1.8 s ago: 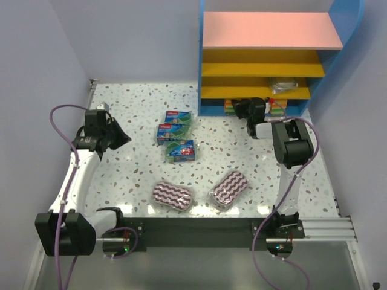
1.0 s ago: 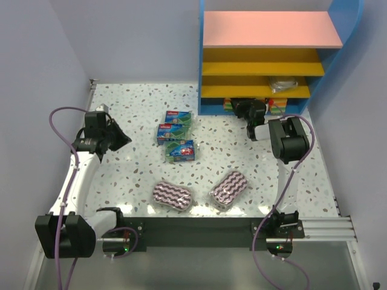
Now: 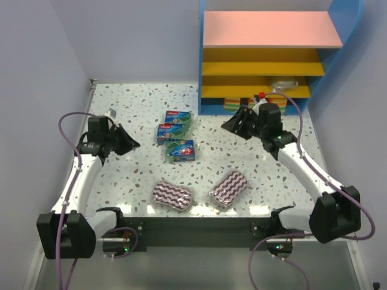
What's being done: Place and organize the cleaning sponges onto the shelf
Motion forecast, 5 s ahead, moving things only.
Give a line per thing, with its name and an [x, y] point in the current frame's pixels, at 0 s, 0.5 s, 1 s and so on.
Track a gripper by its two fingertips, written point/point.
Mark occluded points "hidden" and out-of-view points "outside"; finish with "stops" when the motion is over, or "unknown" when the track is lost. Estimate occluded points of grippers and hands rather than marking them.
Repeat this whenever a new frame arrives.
purple zigzag sponge pack: [229, 189] [229, 189] [227, 187] [219, 181] [211, 176] [211, 176] [209, 175] [210, 174] [222, 149] [234, 114] [238, 92]
robot's left gripper: [139, 145]/[139, 145] [151, 155]/[151, 155] [155, 150]/[155, 150] [153, 150]/[154, 150] stops
robot's right gripper: [223, 126]/[230, 129] [239, 175]/[254, 179] [247, 200]/[247, 200] [223, 166]/[224, 166] [224, 154]/[240, 156] [219, 185]/[232, 193] [220, 182]/[226, 190] [219, 184]/[219, 184] [228, 163]/[228, 163] [240, 125]/[240, 126] [245, 98]/[245, 98]

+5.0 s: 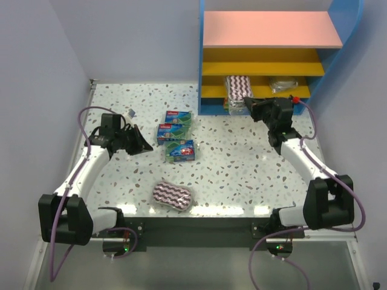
purple zigzag sponge pack: [238, 92] [242, 88] [246, 84] [251, 82] stops
purple zigzag sponge pack: [172, 196] [172, 196] [172, 196] [172, 196] [172, 196] [172, 196] [172, 196] [171, 195] [171, 193] [184, 180] [212, 140]
robot's left gripper: [152, 148]/[152, 148] [152, 147]/[152, 147] [150, 147]/[150, 147] [149, 147]/[149, 147] [149, 146]/[149, 146] [148, 150]/[148, 150] [148, 156]/[148, 156] [147, 163]/[147, 163] [147, 163]/[147, 163] [147, 163]/[147, 163] [147, 159]/[147, 159]
robot's right gripper: [245, 99]/[245, 99] [247, 90]/[247, 90] [252, 84]/[252, 84] [258, 83]/[258, 83] [257, 82]/[258, 92] [250, 98]/[255, 108] [193, 194]/[207, 194] [178, 202]/[193, 202] [181, 195]/[187, 196] [196, 190]/[196, 191] [227, 145]/[227, 146]

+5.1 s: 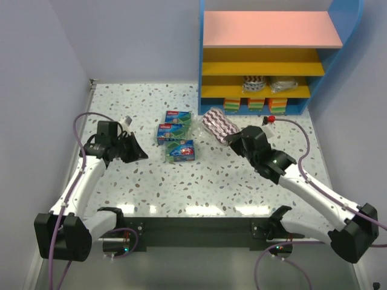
purple zigzag sponge pack: [220, 126] [222, 96] [221, 87] [224, 83] stops
blue and green sponge pack: [180, 151] [180, 151] [180, 151] [180, 151] [180, 151] [180, 151] [180, 151] [180, 151] [180, 151] [181, 149] [206, 132]
robot's right gripper: [228, 137]/[229, 137] [229, 107]/[229, 107] [225, 93]/[225, 94] [225, 87]/[225, 87] [225, 80]/[225, 84] [222, 81]/[223, 89] [214, 105]/[222, 112] [192, 150]/[203, 149] [189, 147]/[199, 146] [193, 146]/[193, 146] [215, 131]/[215, 131]

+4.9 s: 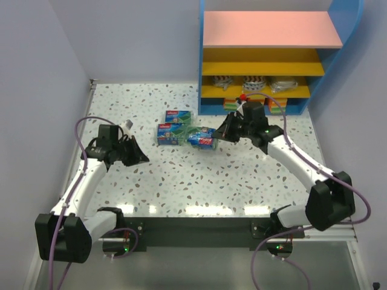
blue and green sponge pack: [201, 138] [242, 95] [261, 80] [275, 69] [286, 62] [296, 61] stops
robot's left gripper: [148, 159]/[148, 159] [149, 157]/[149, 157] [149, 155]/[149, 155] [150, 156]/[150, 156] [150, 155]/[150, 155] stops
robot's right gripper: [212, 136]/[213, 136] [252, 97]/[253, 97] [271, 82]/[271, 82] [281, 72]/[281, 72] [292, 52]/[292, 53] [298, 63]/[299, 63] [299, 61]/[299, 61] [298, 58]/[298, 67] [302, 57]/[303, 69] [227, 116]/[233, 120] [192, 133]/[202, 134]

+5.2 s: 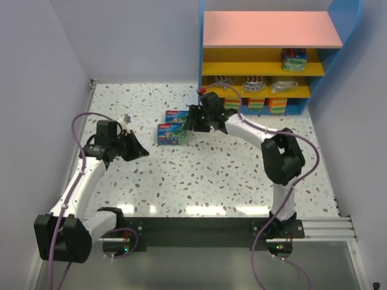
blue and green sponge pack: [173, 134] [172, 134] [179, 136] [217, 131] [248, 92] [257, 65] [265, 62] [266, 64] [266, 61] [262, 63] [263, 61]
robot's right gripper: [185, 128]/[194, 129] [181, 131]/[189, 132] [186, 135]/[187, 135] [224, 118]/[224, 118] [256, 82]/[256, 82] [271, 47]/[271, 47] [271, 51]/[271, 51] [273, 55]/[273, 56] [275, 49]/[275, 49] [270, 69]/[270, 69] [270, 65]/[270, 65]

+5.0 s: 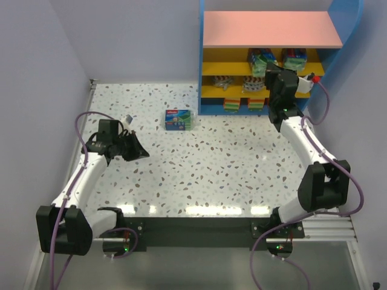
blue and green sponge pack: [178, 120] [178, 120] [178, 120] [178, 120] [178, 120] [178, 120] [178, 120] [183, 133] [194, 159] [197, 176] [197, 176]
robot's left gripper: [148, 154]/[148, 154] [148, 154]/[148, 154] [148, 154]/[148, 154] [148, 154]/[148, 154] [149, 125]/[152, 123] [164, 94]/[164, 94] [178, 98]/[178, 98] [181, 127]/[181, 127] [195, 157]/[195, 157] [192, 153]/[192, 153] [173, 134]/[173, 134]
robot's right gripper: [269, 63]/[269, 64] [266, 61]/[266, 61] [267, 56]/[267, 58] [269, 57]/[269, 66] [253, 82]/[257, 87] [246, 132]/[247, 132] [247, 142]/[247, 142] [246, 149]/[247, 149] [244, 153]/[244, 153] [222, 167]/[230, 167] [208, 167]/[217, 166]

